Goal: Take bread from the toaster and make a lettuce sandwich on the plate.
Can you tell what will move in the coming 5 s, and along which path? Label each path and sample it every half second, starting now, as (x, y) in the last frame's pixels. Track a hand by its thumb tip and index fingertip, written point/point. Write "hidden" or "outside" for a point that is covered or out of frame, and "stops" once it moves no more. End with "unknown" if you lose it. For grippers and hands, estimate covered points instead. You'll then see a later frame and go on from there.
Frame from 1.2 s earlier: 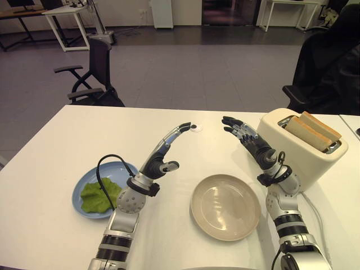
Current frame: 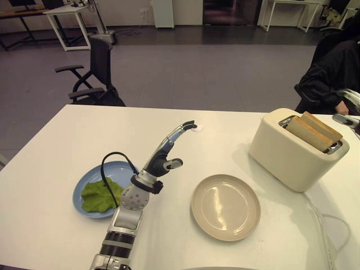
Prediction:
bread slice: (317, 134) (315, 135) (314, 136) (320, 121) (325, 106) (273, 148) (232, 186) (224, 202) (226, 205) stops
green lettuce leaf: (103, 196) (103, 196) (103, 196) (103, 196) (103, 196) (103, 196) (103, 196) (103, 193) (119, 175) (157, 175) (202, 193)
left robot hand: (182, 163)/(195, 121) (184, 163)/(196, 121) (183, 163)/(195, 121) (180, 161)/(191, 120) (176, 160)/(187, 119) (141, 161)/(139, 124) (119, 185)/(111, 154) (108, 192)/(107, 171) (115, 181)/(124, 155) (154, 190)/(164, 155) (207, 214)/(214, 175)
right robot hand: (334, 117)/(336, 93) (320, 131)/(330, 108) (316, 133)/(319, 116) (330, 121)/(334, 105) (345, 109)/(349, 93) (297, 141)/(290, 123) (244, 174)/(233, 161) (223, 174)/(208, 165) (230, 158)/(212, 148) (239, 152)/(219, 140) (241, 153)/(221, 140)
human hand: (347, 111)/(345, 115) (342, 109)/(341, 114) (341, 107)/(341, 114) outside outside (340, 109)/(339, 115) stops

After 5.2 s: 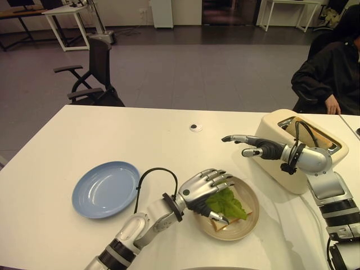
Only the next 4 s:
bread slice: (226, 205) (226, 205) (226, 205) (226, 205) (226, 205) (225, 205) (224, 206) (220, 195) (205, 154)
bread slice: (305, 140) (305, 140) (298, 143) (264, 156) (234, 184) (221, 202) (219, 204) (215, 193) (201, 151)
green lettuce leaf: (220, 200) (219, 198) (219, 198) (219, 198) (219, 199) (219, 200) (219, 201) (216, 191) (201, 150)
beige plate: (226, 207) (226, 207) (226, 207) (226, 207) (226, 207) (226, 207) (226, 207) (222, 196) (205, 154)
left robot hand: (228, 223)/(234, 183) (213, 189)/(217, 147) (199, 181)/(208, 137) (202, 214)/(219, 150) (213, 245)/(237, 184) (210, 250)/(231, 203) (201, 246)/(219, 201) (178, 241)/(187, 233) (192, 187)/(199, 179)
right robot hand: (242, 154)/(222, 140) (301, 131)/(305, 103) (303, 145)/(303, 129) (280, 149)/(267, 133) (249, 170)/(232, 158) (226, 171)/(211, 169) (244, 169)/(229, 162) (272, 241)/(262, 234) (228, 183)/(223, 179)

